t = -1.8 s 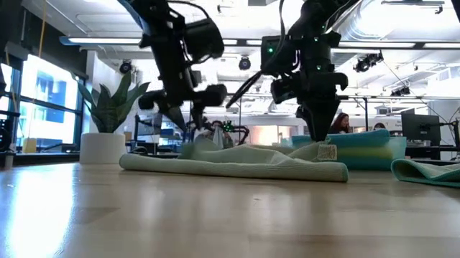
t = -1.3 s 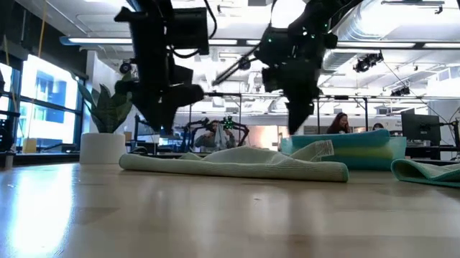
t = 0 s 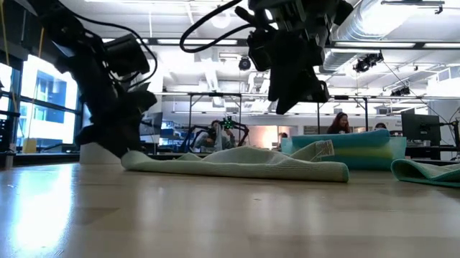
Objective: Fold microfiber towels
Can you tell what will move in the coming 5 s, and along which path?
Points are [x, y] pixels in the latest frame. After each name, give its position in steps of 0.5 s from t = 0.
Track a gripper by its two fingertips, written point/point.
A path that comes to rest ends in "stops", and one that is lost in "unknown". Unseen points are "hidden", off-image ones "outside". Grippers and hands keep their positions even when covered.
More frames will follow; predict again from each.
light green microfiber towel: [241, 164] [241, 164] [241, 164] [241, 164] [241, 164] [239, 164] [230, 162] [221, 165] [217, 166] stops
robot's left gripper: [130, 154]/[139, 149] [145, 143]/[152, 138] [152, 152]/[158, 148] [155, 154]/[161, 149] [157, 152]/[160, 150] [150, 153]/[151, 152] [127, 133]/[127, 133] [129, 134]/[131, 132] [129, 111]/[132, 106] [82, 68]/[67, 56] [78, 84]/[52, 62]
robot's right gripper: [272, 102]/[279, 113] [270, 101]/[277, 112] [270, 101]/[276, 112] [270, 101]/[276, 112] [270, 101]/[276, 112] [270, 101]/[276, 112] [270, 101]/[276, 112] [273, 98]/[279, 110] [272, 44]/[276, 57] [306, 22]/[307, 33] [295, 32]/[305, 54]

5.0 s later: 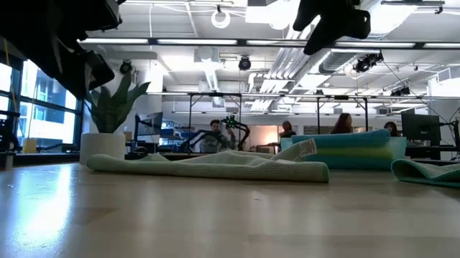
light green microfiber towel: [216, 166] [216, 166] [216, 166] [216, 166] [216, 165] [212, 163] [208, 161] [204, 131] [199, 101] [195, 98] [192, 126]
robot's left gripper: [78, 84]/[52, 62] [138, 76]/[112, 76] [138, 118]/[120, 128] [130, 151]/[111, 163] [138, 155]/[125, 168] [127, 166]/[124, 168] [126, 147]/[126, 147] [138, 34]/[138, 34] [137, 17]/[137, 17] [159, 35]/[159, 35] [125, 75]/[125, 75]
robot's right gripper: [295, 32]/[305, 54] [304, 93]/[302, 98] [302, 130]/[297, 125] [291, 169]/[293, 152] [289, 186]/[296, 169] [295, 182]/[296, 180] [295, 161]/[295, 161] [271, 53]/[271, 53] [265, 28]/[265, 28] [264, 55]/[264, 55] [268, 78]/[268, 78]

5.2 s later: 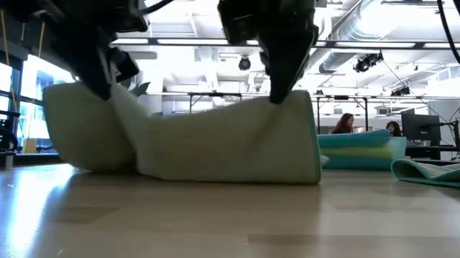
light green microfiber towel: [190, 138] [187, 153] [183, 168] [180, 181] stops
robot's left gripper: [106, 87]/[106, 87] [38, 134]/[35, 133] [9, 117]/outside [55, 69]/[38, 60] [88, 29]/[79, 20] [108, 13]/[101, 3] outside outside [183, 12]/[184, 5] [140, 84]/[134, 79] [109, 119]/[100, 116]
robot's right gripper: [277, 104]/[277, 104] [280, 124]/[280, 125] [371, 96]/[352, 116] [379, 51]/[366, 73] [312, 65]/[329, 79] outside/[226, 14] [225, 74]/[221, 75] [255, 105]/[248, 105] [330, 103]/[329, 114] [298, 68]/[313, 95] [292, 51]/[336, 89]

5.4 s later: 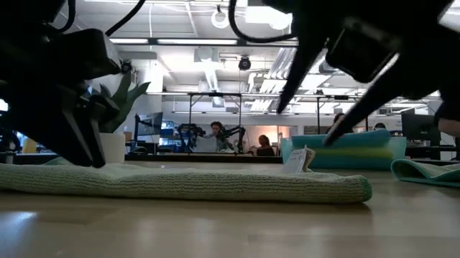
light green microfiber towel: [180, 181] [180, 181] [180, 181] [179, 181] [174, 177] [174, 161] [160, 150] [117, 149] [75, 147] [57, 153] [56, 163]
robot's left gripper: [96, 155]/[85, 154] [100, 151]/[88, 149] [99, 152]/[87, 149] [96, 152]/[84, 150] [86, 156]/[72, 153] [82, 131]/[68, 124] [78, 54]/[67, 42] [68, 7]/outside outside outside outside
robot's right gripper: [286, 115]/[331, 145] [359, 168]/[412, 191] [321, 195]/[365, 217] [308, 192]/[339, 209] [304, 190]/[305, 191] [258, 125]/[258, 125] [188, 83]/[188, 83] [119, 80]/[119, 80] [34, 83]/[34, 83] [21, 94]/[21, 94] [5, 85]/[20, 99]

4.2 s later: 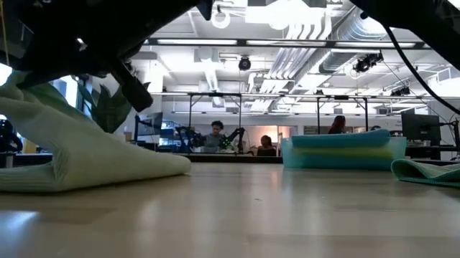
light green microfiber towel: [57, 147] [57, 157] [56, 165] [56, 165] [74, 166] [141, 171] [223, 177] stops
robot's right gripper: [21, 88]/[21, 88] [21, 93]/[21, 93] outside [71, 130]/[104, 143] [119, 160]/[139, 160] [257, 192]/[258, 182] [283, 154]/[274, 147] [277, 67]/[270, 73] outside outside [342, 5]/[327, 21]

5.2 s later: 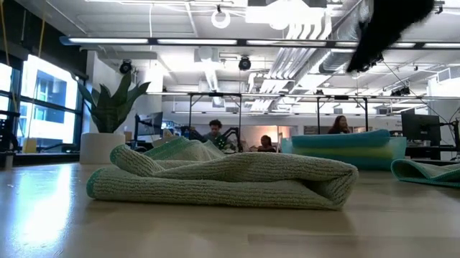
light green microfiber towel: [223, 177] [223, 177] [209, 176] [203, 176] [207, 176] [217, 174] [260, 168] [329, 137] [338, 120] [352, 118] [349, 124]
robot's left gripper: outside [238, 42]/[245, 30] [183, 147]/[188, 144] [160, 175]/[162, 176] [162, 177]/[163, 178] [162, 176]/[164, 176] [195, 37]/[198, 32] outside outside outside outside
robot's right gripper: [353, 63]/[347, 71] [334, 107]/[347, 127] [311, 132]/[337, 157] [279, 168]/[306, 189] [262, 169]/[285, 189] [276, 182]/[277, 183] [280, 141]/[280, 141] [311, 107]/[311, 107] [324, 89]/[324, 89] [343, 91]/[343, 91] [328, 111]/[328, 111]

